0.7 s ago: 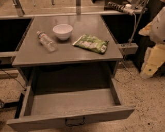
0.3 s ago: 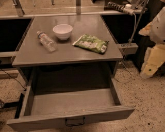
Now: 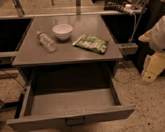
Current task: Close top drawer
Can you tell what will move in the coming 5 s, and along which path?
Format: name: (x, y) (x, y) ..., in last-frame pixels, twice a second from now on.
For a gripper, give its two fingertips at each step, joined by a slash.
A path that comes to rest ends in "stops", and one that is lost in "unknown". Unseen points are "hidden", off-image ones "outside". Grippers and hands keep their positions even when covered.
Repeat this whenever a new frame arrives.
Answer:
gripper with yellow fingers: (139, 39)/(143, 84) (136, 52)/(141, 98) (132, 65)/(136, 108) (128, 81)/(130, 112) (127, 93)/(127, 106) (126, 99)/(126, 102) (121, 106)/(121, 109) (116, 113)/(117, 116) (110, 118)/(110, 121) (104, 119)/(105, 123) (101, 117)/(102, 120)

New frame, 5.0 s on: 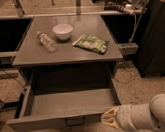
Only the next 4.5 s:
grey drawer with black handle: (72, 97) (72, 97) (72, 95) (71, 90) (71, 81) (70, 79) (70, 76) (70, 74) (70, 73) (70, 72)
gripper with yellow fingers: (101, 117)/(102, 120) (101, 117)/(102, 120) (101, 113)/(104, 126) (100, 106)/(103, 129) (97, 100)/(95, 119) (97, 95)/(97, 105) (98, 89)/(98, 91) (100, 84)/(99, 97) (102, 79)/(99, 102) (103, 76)/(100, 106)

